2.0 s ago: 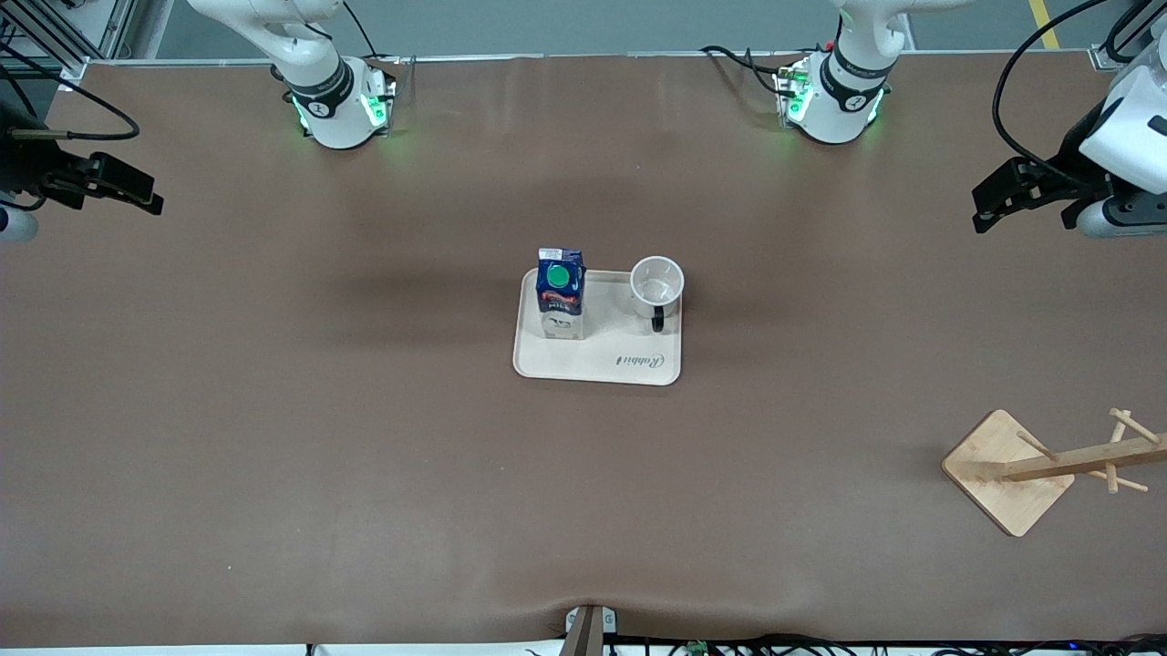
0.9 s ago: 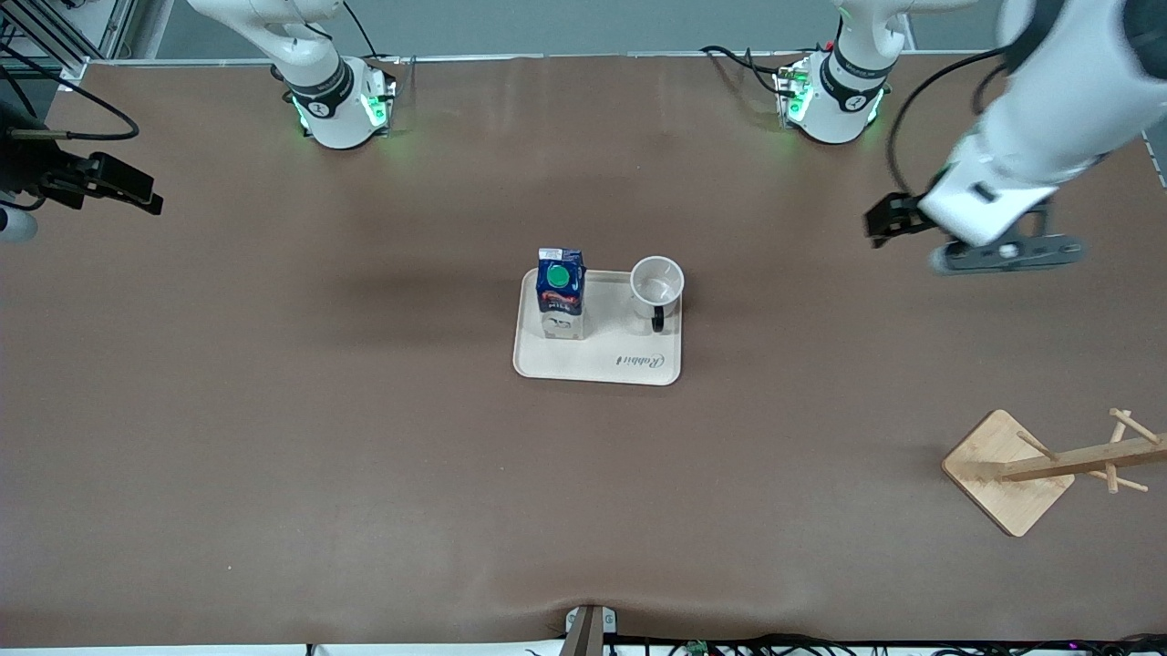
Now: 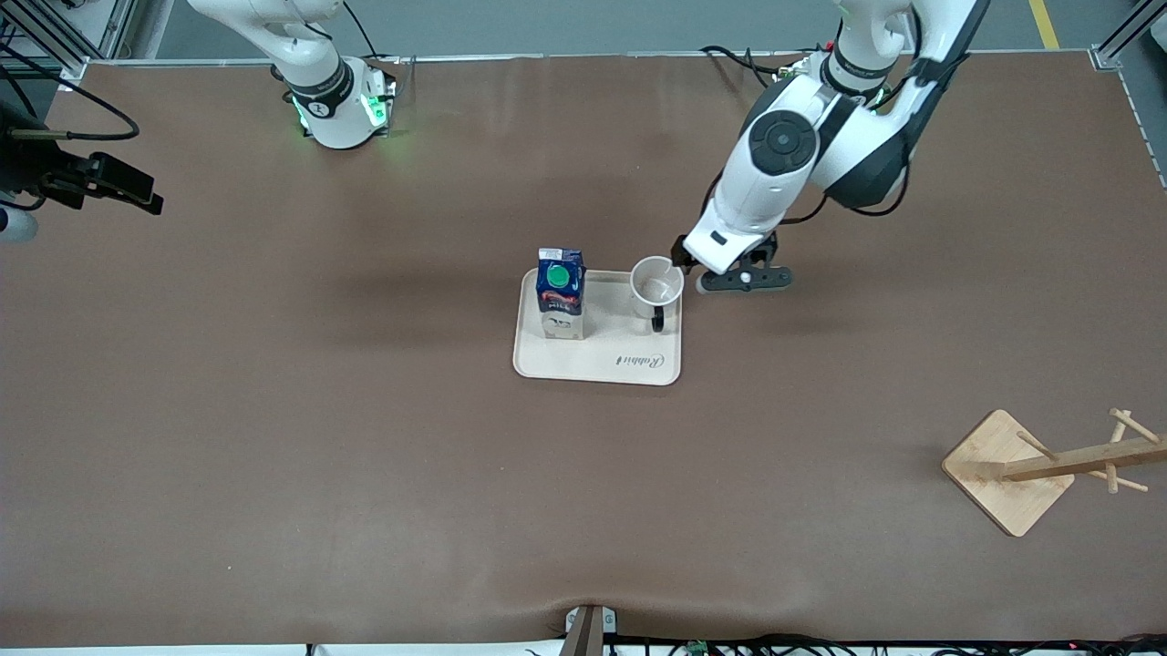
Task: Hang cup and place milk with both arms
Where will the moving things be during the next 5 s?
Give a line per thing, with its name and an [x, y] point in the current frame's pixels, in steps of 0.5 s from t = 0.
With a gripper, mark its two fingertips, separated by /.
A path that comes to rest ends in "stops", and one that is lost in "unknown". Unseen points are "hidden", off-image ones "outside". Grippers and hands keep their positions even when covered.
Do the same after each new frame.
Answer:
white smiley mug: [656, 288] [656, 288] [656, 288] [653, 297] [697, 311] [810, 330] [929, 335] [995, 337] [1052, 338] [1089, 357] [1106, 376]
blue and white milk carton: [560, 293] [560, 293] [560, 293] [560, 293] [560, 293] [560, 293] [560, 293] [554, 294] [547, 295] [480, 292] [318, 288]
robot's left gripper: [688, 268]/[739, 265] [665, 275]/[703, 273] [665, 278]/[686, 277] [673, 292]/[676, 292] [717, 307]/[720, 307] [839, 324]/[843, 323] [965, 334]/[969, 334] [1055, 333]/[1060, 334] [1100, 339]/[1105, 340] [1124, 364]/[1128, 365] [1143, 381]/[1147, 383]
robot's right gripper: [85, 202]/[158, 206] [88, 203]/[160, 208] [97, 213]/[168, 217] [153, 252]/[218, 254] [258, 250]/[319, 255] [431, 239]/[490, 248] [507, 248]/[561, 257] [538, 258]/[589, 267] [544, 266]/[581, 274] [459, 260]/[496, 273] [280, 264]/[318, 270]

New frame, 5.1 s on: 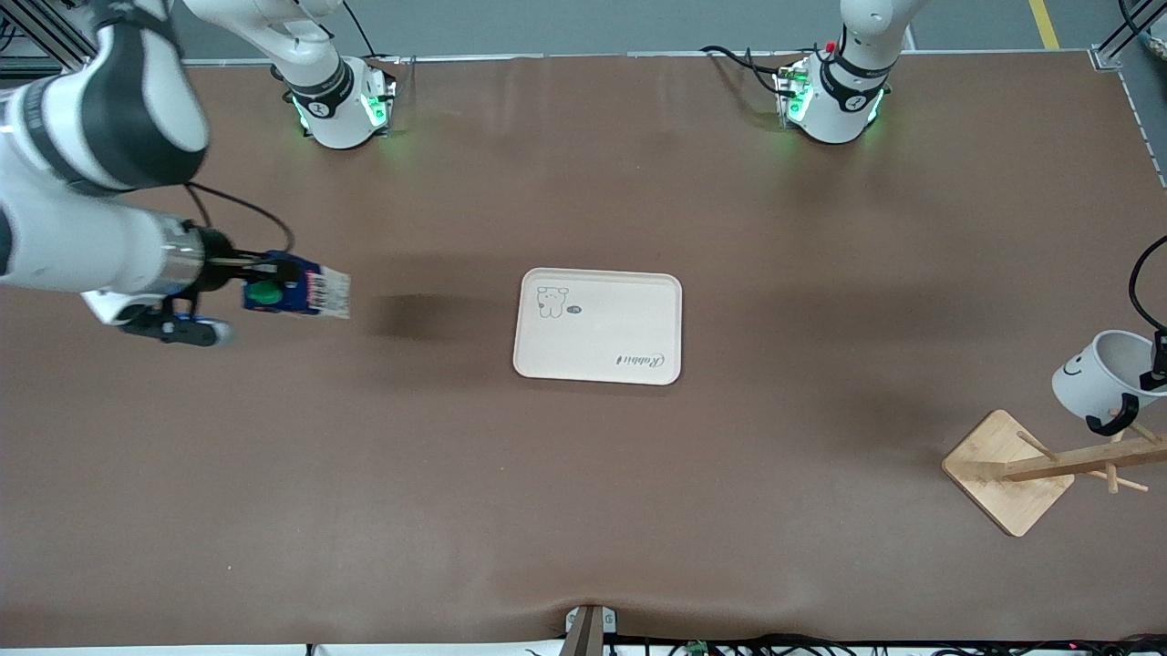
white smiley mug: [1109, 379] [1116, 394] [1092, 445] [1092, 442] [1091, 440] [1094, 426] [1095, 423] [1095, 421] [1094, 430] stops
blue and white milk carton: [295, 288] [241, 304] [243, 310] [241, 306] [240, 301] stops
robot's left gripper: [1146, 383]/[1150, 385] [1154, 396]/[1161, 397] [1134, 396]/outside [1088, 349]/[1162, 356] [1063, 300]/[1142, 304] [1022, 265]/[1105, 268] [978, 237]/[1066, 242] [962, 197]/[1047, 203] [961, 184]/[1043, 188] [971, 191]/[1053, 194] [969, 202]/[1049, 202]
robot's right gripper: [260, 265]/[297, 270] [201, 284]/[234, 287] [204, 290]/[234, 293] [195, 287]/[229, 291] [189, 284]/[233, 289] [169, 282]/[215, 286] [102, 281]/[160, 281] [49, 240]/[127, 233] [35, 155]/[117, 160] [47, 168]/[123, 175] [46, 169]/[122, 174]

